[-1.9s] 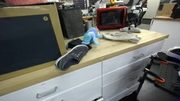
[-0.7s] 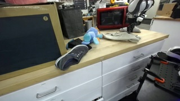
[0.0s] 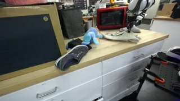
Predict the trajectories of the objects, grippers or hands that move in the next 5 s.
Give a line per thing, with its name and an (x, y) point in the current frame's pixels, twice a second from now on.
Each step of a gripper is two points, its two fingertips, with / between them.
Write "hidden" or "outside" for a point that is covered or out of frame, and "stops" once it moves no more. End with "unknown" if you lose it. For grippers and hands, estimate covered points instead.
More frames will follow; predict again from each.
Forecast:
beige patterned cloth: (124, 36) (125, 35) (126, 34) (126, 33) (129, 31) (133, 34) (128, 45) (128, 47) stops
gripper: (129, 32)/(129, 32) (130, 27)/(130, 27) (130, 25)/(130, 25) (131, 21)/(131, 21) (138, 17)/(137, 17) (147, 7)/(147, 7) (149, 2)/outside (135, 16)/(127, 16) (133, 24)/(126, 26) (130, 28)/(124, 31) (130, 32)/(123, 34)

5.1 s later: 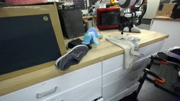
beige patterned cloth: (128, 47) (128, 47) (128, 47) (128, 47) (127, 45) (126, 43) (125, 41) stops
gripper: (130, 32)/(123, 34) (124, 33)/(117, 34) (122, 36)/(118, 36) (122, 37)/(122, 37) (118, 29)/(118, 29) (112, 27)/(111, 27) (110, 26)/(109, 26) (114, 24)/(110, 24) (124, 20)/(116, 22) (129, 24)/(122, 26) (133, 24)/(127, 26)

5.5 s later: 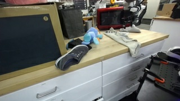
gripper: (131, 26)/(125, 28) (133, 29)/(129, 31) (134, 33)/(131, 36) (130, 35)/(127, 38) (130, 36)/(127, 40) (130, 38)/(128, 40) (129, 39)/(129, 40) (129, 39)/(129, 39) (131, 36)/(129, 39) (132, 37)/(130, 41) (131, 40)/(130, 42)

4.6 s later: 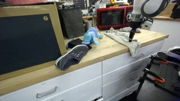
beige patterned cloth: (125, 40) (125, 40) (125, 40) (125, 40) (125, 40) (125, 39) (124, 39) (123, 38) (120, 42) stops
gripper: (132, 38)/(130, 41) (131, 40)/(130, 42) (130, 37)/(129, 39) (129, 37)/(129, 37) (127, 36)/(127, 36) (122, 33)/(121, 33) (117, 30)/(116, 30) (113, 28)/(113, 28) (113, 25)/(108, 24) (124, 22)/(115, 21) (131, 26)/(123, 26)

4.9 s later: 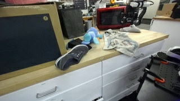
beige patterned cloth: (120, 42) (120, 42) (120, 42) (120, 42) (121, 42) (122, 41) (124, 40) stops
gripper: (131, 25)/(123, 25) (131, 28)/(123, 30) (129, 31)/(123, 33) (130, 32)/(123, 34) (129, 33)/(126, 35) (133, 31)/(133, 31) (134, 26)/(132, 27) (130, 21)/(126, 23) (125, 21)/(119, 23) (122, 27)/(115, 29) (120, 30)/(113, 31)

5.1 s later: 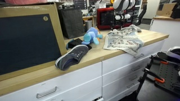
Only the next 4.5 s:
gripper: (120, 30)/(113, 31) (117, 31)/(110, 31) (113, 32)/(106, 32) (110, 31)/(105, 31) (111, 31)/(109, 31) (115, 28)/(111, 28) (116, 27)/(109, 27) (116, 31)/(109, 32) (114, 31)/(111, 32) (111, 31)/(110, 31)

